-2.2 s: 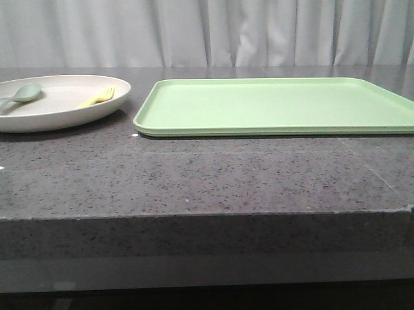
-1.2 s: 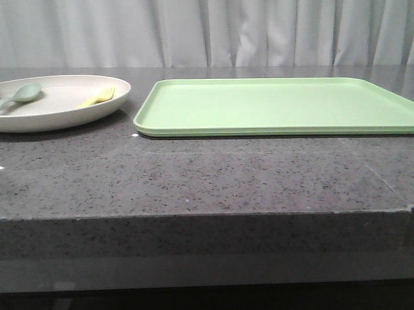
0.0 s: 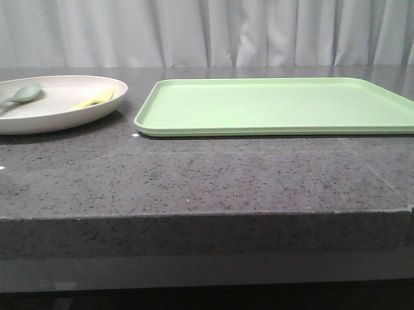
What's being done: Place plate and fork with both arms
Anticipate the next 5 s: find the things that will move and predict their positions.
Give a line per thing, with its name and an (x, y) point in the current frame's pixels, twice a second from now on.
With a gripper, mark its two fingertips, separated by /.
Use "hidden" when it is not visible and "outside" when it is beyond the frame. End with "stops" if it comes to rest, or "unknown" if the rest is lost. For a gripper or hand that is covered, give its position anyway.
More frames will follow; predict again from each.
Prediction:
cream round plate: (46, 105) (68, 88) (90, 71) (181, 68) (252, 83) (287, 94) stops
yellow plastic fork: (91, 102) (117, 84) (142, 67) (227, 67) (289, 83) (318, 95) stops
pale green spoon: (14, 99) (37, 84) (59, 68) (146, 64) (211, 78) (243, 89) stops
robot's left gripper: outside outside (14, 66)/(16, 65) (108, 53)/(109, 53) (195, 76)/(196, 76) (207, 89)/(209, 88) (197, 59)/(220, 50) outside outside outside outside
robot's right gripper: outside outside outside outside outside outside outside outside outside (351, 43)/(393, 48) (314, 63)/(351, 66)

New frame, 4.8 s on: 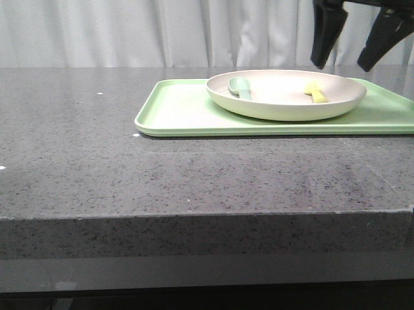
yellow plastic fork: (318, 96) (318, 96) (318, 96) (317, 96) (320, 84) (348, 37) (413, 66) (405, 81) (396, 96) (389, 108) (389, 108)
robot's right gripper: (327, 57)/(366, 62) (300, 71)/(335, 73) (301, 90)/(335, 93) (312, 91)/(324, 92) (311, 82)/(321, 83) (342, 12)/(354, 12) outside (385, 100)/(398, 102) (384, 79)/(410, 81) outside outside

